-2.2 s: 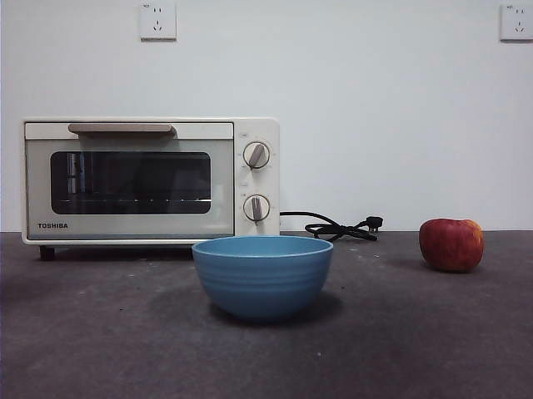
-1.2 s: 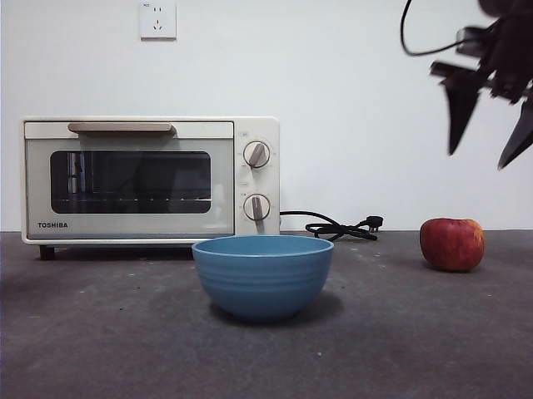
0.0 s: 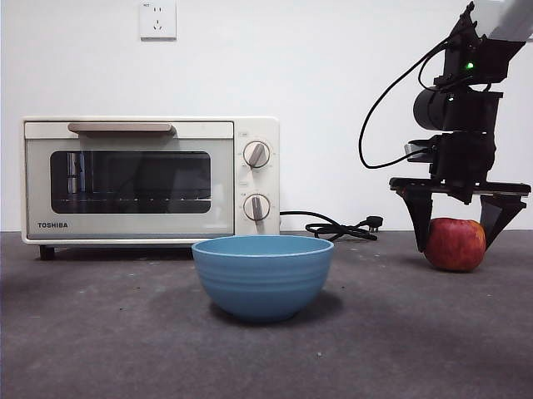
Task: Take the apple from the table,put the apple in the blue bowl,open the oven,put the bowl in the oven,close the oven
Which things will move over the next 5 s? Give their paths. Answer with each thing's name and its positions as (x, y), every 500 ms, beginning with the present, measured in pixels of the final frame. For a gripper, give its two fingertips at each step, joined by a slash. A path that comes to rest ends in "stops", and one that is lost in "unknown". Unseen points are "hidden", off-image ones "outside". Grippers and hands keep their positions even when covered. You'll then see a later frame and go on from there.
red apple: (455, 244) (399, 201) (311, 167) (256, 226) (269, 268) (267, 269) (261, 269) stops
left gripper: outside outside outside outside outside outside outside outside (95, 83)/(99, 79) (110, 106)/(114, 103) (105, 116)/(109, 113)
right gripper: (421, 252)/(484, 251) (363, 211)/(429, 210) (271, 178)/(343, 175) (213, 241)/(289, 236) (228, 281)/(304, 279) (222, 270)/(304, 269) (233, 201)/(311, 205) (367, 108)/(402, 116) outside outside outside

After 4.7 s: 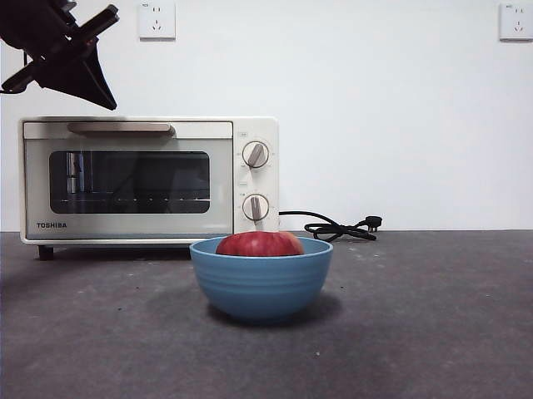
red apple: (261, 269) (261, 269) (261, 269) (261, 269) (261, 269) (261, 269) (261, 269) (261, 269) (261, 269) (261, 268) (254, 259)
oven door with glass window: (129, 180) (129, 180) (129, 180) (126, 180) (123, 182) (116, 198) (106, 231) (103, 246) stops
left gripper: (112, 110)/(117, 106) (102, 119)/(106, 116) (109, 124)/(113, 122) (105, 129)/(110, 126) (105, 135)/(109, 132) (93, 178)/(98, 176) (63, 245)/(69, 242) (57, 224)/(63, 220) outside outside outside
right gripper: outside outside outside outside outside outside outside outside (357, 166)/(368, 173) (305, 245)/(357, 250) (311, 242)/(336, 245)

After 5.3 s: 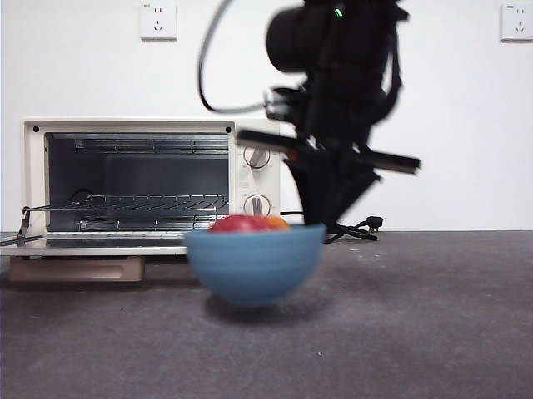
red apple: (249, 253) (164, 123) (138, 159) (157, 162) (176, 173) stops
blue bowl: (255, 263) (166, 136) (138, 168) (156, 170) (172, 181) (168, 183) stops
right gripper: (315, 239)/(321, 241) (220, 135)/(224, 138) (186, 170)/(190, 173) (198, 175)/(202, 178) (209, 181)/(218, 187) (201, 173)/(221, 185) (216, 137)/(242, 143) (243, 44)/(262, 41) outside outside outside

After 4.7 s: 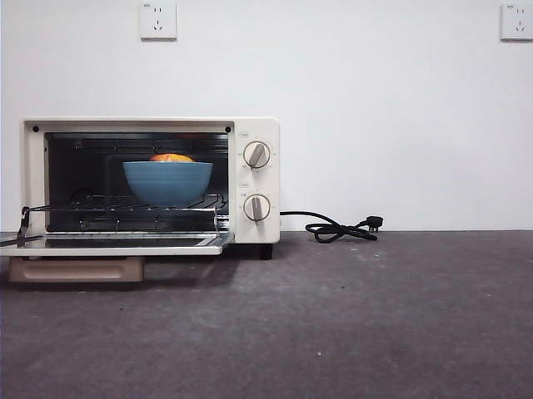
blue bowl: (168, 183) (168, 183) (170, 182) (174, 175) (177, 176) stops
oven door with glass window: (103, 246) (103, 246) (105, 242) (114, 205) (127, 183) (130, 180) stops
left gripper: outside outside outside outside (35, 121)/(37, 117) (57, 110)/(59, 106) (64, 94)/(68, 90) outside outside outside outside

